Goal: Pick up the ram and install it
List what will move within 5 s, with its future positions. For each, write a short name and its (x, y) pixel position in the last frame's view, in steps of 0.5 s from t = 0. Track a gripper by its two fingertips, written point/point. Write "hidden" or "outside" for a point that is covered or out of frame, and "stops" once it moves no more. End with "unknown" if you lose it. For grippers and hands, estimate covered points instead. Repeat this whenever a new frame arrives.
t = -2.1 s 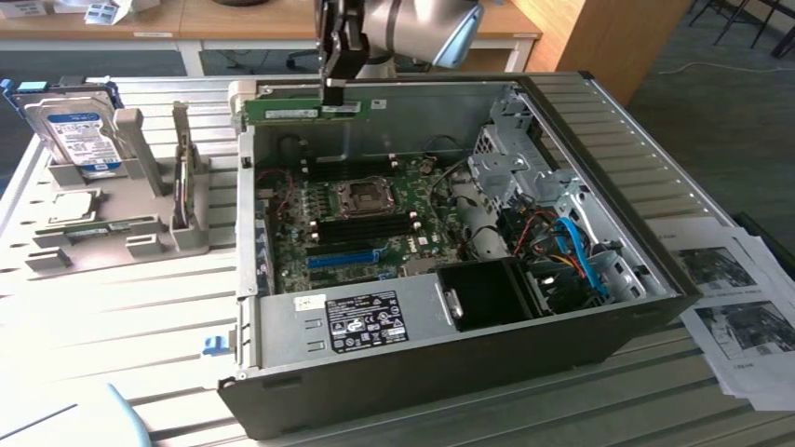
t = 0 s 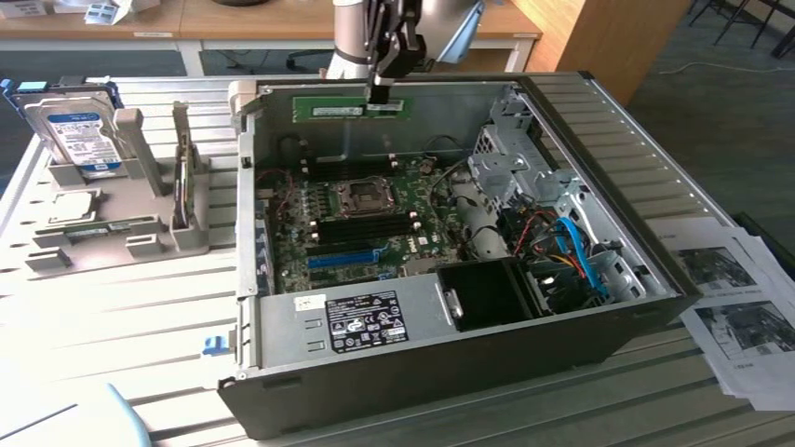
green RAM stick: (353, 109) (361, 109) (370, 108) (371, 108) (372, 109) (374, 109) stops
black robot gripper: (378, 104)/(378, 101) (386, 104)/(386, 100) (395, 103)/(395, 99) (396, 103)/(396, 99) (397, 103)/(397, 99) (399, 103)/(399, 99) stops

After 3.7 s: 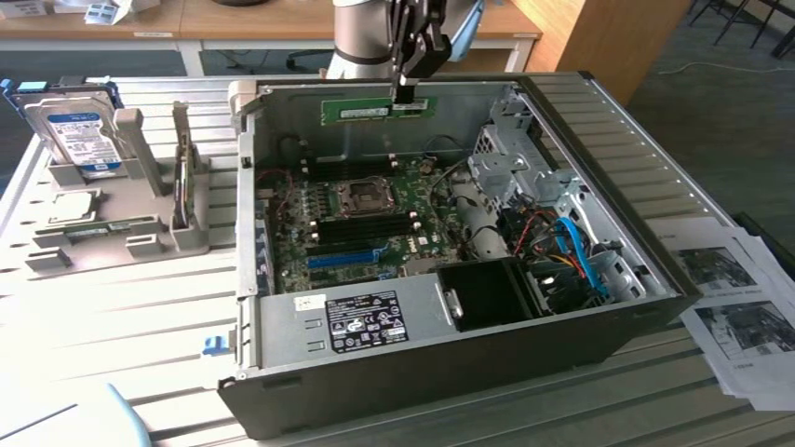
green RAM stick: (379, 110) (379, 111) (379, 113) (379, 114) (379, 117) (379, 120) (379, 123) (379, 126) (378, 129) (378, 133) (378, 137)
black robot gripper: (404, 104)/(402, 101) (404, 105)/(402, 101) (404, 106)/(402, 102) (404, 107)/(402, 103) (404, 110)/(402, 106) (404, 113)/(402, 109) (403, 116)/(402, 112) (403, 119)/(401, 115) (402, 122)/(401, 118) (401, 126)/(400, 122) (401, 129)/(400, 125)

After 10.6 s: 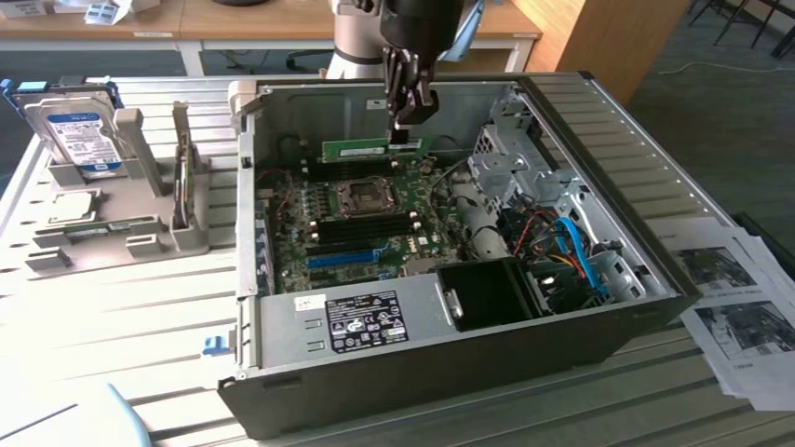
green RAM stick: (376, 150) (376, 153) (375, 156) (375, 158) (375, 161) (375, 164) (375, 166) (375, 168) (375, 171) (374, 174) (373, 178)
black robot gripper: (399, 144)/(397, 140) (398, 147)/(397, 143) (398, 150)/(396, 146) (397, 152)/(396, 149) (397, 155)/(396, 151) (396, 157)/(395, 154) (396, 160)/(395, 156) (396, 162)/(395, 158) (396, 165)/(395, 161) (395, 169)/(394, 165) (394, 173)/(393, 169)

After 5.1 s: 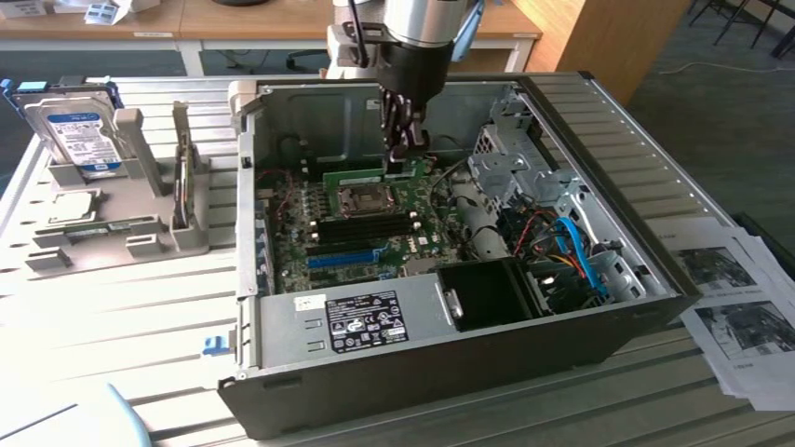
green RAM stick: (373, 179) (373, 182) (372, 185) (371, 189) (371, 191) (371, 192) (372, 195) (373, 197) stops
black robot gripper: (394, 174)/(393, 170) (394, 177)/(393, 173) (393, 180)/(392, 176) (393, 184)/(391, 180) (392, 186)/(391, 182) (391, 187)/(390, 184) (392, 190)/(391, 186) (393, 192)/(392, 188) stops

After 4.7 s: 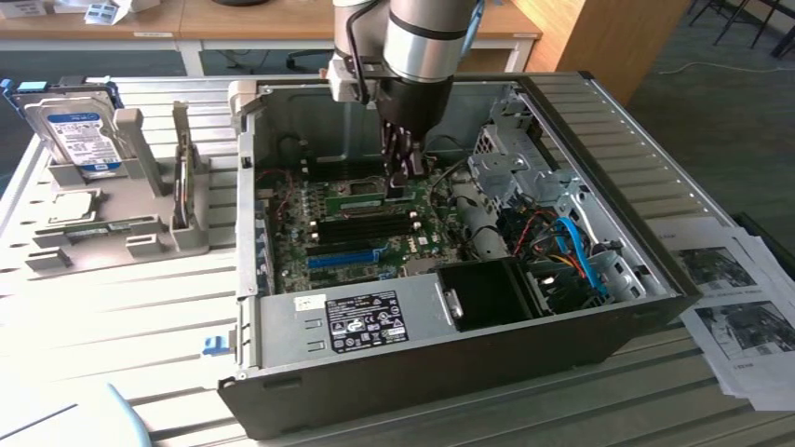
green RAM stick: (375, 201) (371, 203) (369, 205) (368, 207) (367, 209) (367, 211) stops
black robot gripper: (395, 197)/(394, 194) (392, 198)/(391, 194) (390, 200)/(388, 196) (389, 202)/(387, 198) (388, 204)/(386, 200) (387, 206)/(385, 203) stops

